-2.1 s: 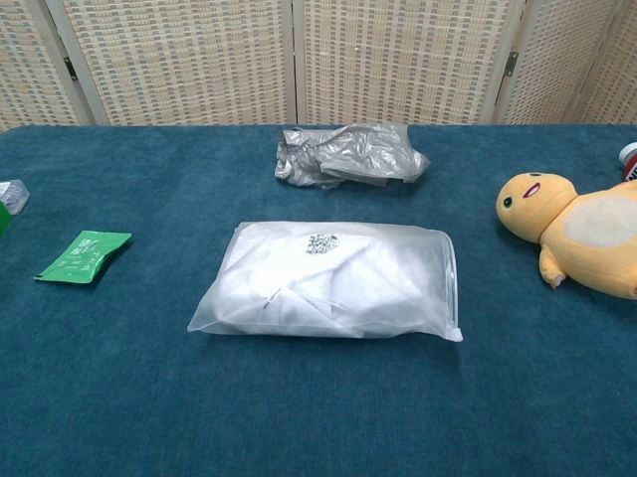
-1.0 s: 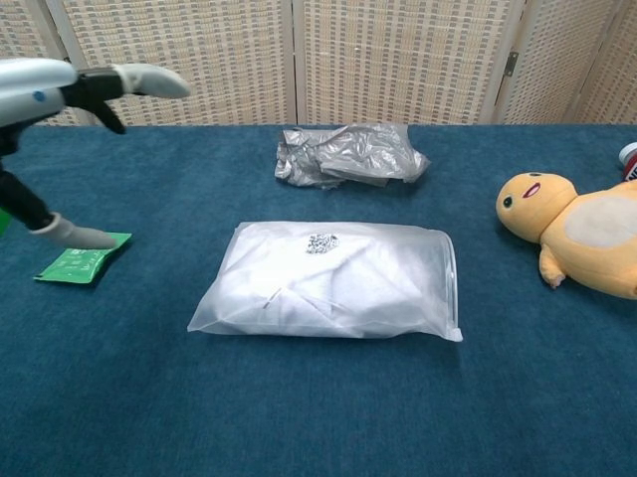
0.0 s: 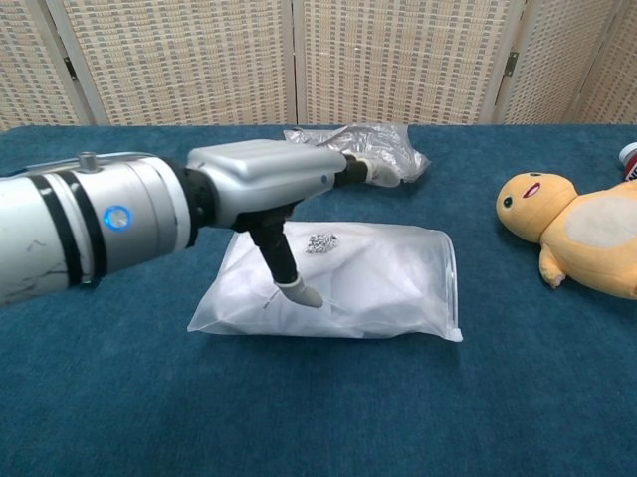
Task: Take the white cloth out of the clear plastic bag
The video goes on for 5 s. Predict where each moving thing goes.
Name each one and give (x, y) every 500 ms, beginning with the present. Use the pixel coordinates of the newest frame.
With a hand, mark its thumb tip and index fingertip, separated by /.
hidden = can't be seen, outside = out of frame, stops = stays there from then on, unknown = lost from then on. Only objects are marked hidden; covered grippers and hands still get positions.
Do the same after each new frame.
clear plastic bag: (333, 280) (333, 280) (327, 279) (318, 276) (317, 275) (317, 280) (317, 281) (315, 276) (313, 263) (317, 230) (326, 198)
white cloth: (323, 281) (323, 281) (318, 279) (310, 276) (310, 275) (309, 280) (310, 282) (309, 277) (308, 264) (313, 231) (320, 199)
left robot hand: (320, 303)/(398, 182) (327, 315)/(401, 208) (304, 307)/(372, 210) (283, 288)/(348, 195) (282, 281)/(353, 197) (279, 295)/(354, 218) (284, 305)/(357, 227) (292, 301)/(354, 223) (296, 287)/(347, 207) (301, 256)/(349, 162) (309, 228)/(357, 121)

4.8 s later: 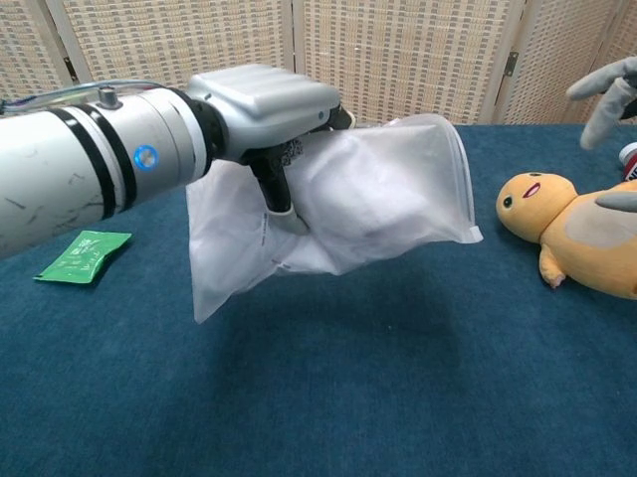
clear plastic bag: (322, 202) (330, 192) (339, 188) (344, 185) (340, 183) (325, 193) (301, 204) (326, 216) (345, 223) (358, 224) (363, 223)
white cloth: (317, 203) (325, 193) (333, 189) (338, 186) (335, 184) (322, 192) (302, 201) (325, 214) (344, 221) (355, 223) (359, 224)
left robot hand: (307, 231)/(352, 126) (312, 223)/(364, 114) (321, 221)/(373, 107) (326, 219)/(378, 103) (323, 218)/(376, 100) (308, 227)/(356, 111) (269, 241)/(316, 124) (235, 256)/(303, 141) (234, 282)/(304, 182) (252, 314)/(312, 240) (276, 327)/(324, 273)
right robot hand: (596, 201)/(568, 94) (522, 189)/(497, 88) (476, 188)/(447, 91) (453, 189)/(418, 98) (430, 183)/(396, 101) (412, 169)/(382, 97) (385, 157)/(363, 95) (382, 157)/(362, 105) (408, 169)/(390, 126) (419, 175)/(405, 136) (424, 176)/(411, 139)

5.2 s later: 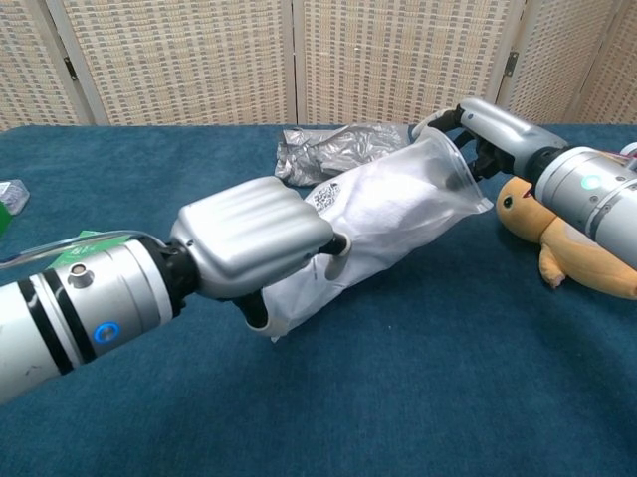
clear plastic bag: (364, 223) (367, 223) (369, 224) (371, 225) (371, 227) (371, 228) (370, 229) (370, 228) (366, 224) (346, 215) (295, 201)
white cloth: (360, 224) (363, 224) (365, 225) (366, 226) (366, 228) (366, 230) (365, 231) (365, 230) (365, 225) (372, 205) (391, 160)
left robot hand: (286, 327)/(330, 278) (295, 339)/(332, 293) (288, 344)/(320, 302) (268, 340)/(298, 298) (259, 336)/(286, 296) (264, 333)/(286, 297) (265, 327)/(282, 300) (270, 313)/(279, 302) (266, 305)/(269, 299) (230, 284)/(234, 277) (169, 257)/(173, 250)
right robot hand: (426, 175)/(413, 138) (427, 176)/(415, 139) (429, 178)/(416, 140) (431, 180)/(419, 143) (434, 182)/(423, 146) (434, 184)/(422, 148) (433, 186)/(421, 151) (433, 186)/(421, 151) (435, 181)/(422, 146) (441, 157)/(432, 128) (456, 106)/(456, 85)

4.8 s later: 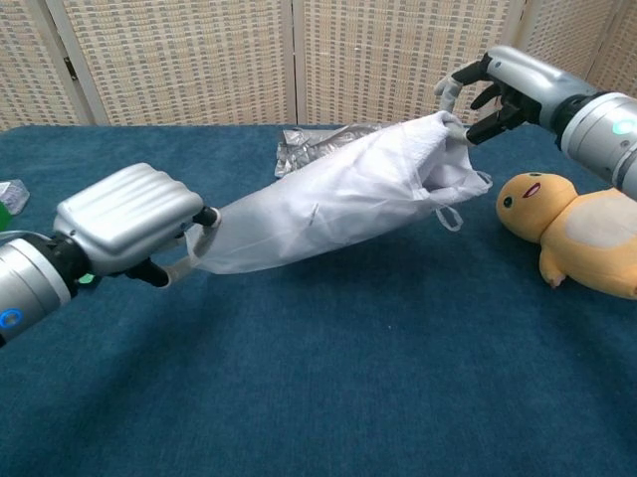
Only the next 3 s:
clear plastic bag: (320, 206) (257, 195) (210, 222) (213, 210) (207, 221) stops
white cloth: (381, 182) (406, 127) (445, 185) (431, 231) (426, 243) stops
left robot hand: (193, 262)/(198, 254) (132, 249)/(135, 242) (95, 248)/(102, 234) (95, 258)/(127, 206) (55, 247)/(97, 124) outside outside
right robot hand: (445, 130)/(443, 109) (473, 69)/(475, 50) (468, 82)/(470, 56) (447, 121)/(445, 61) (467, 130)/(448, 10) (588, 175)/(546, 68) outside

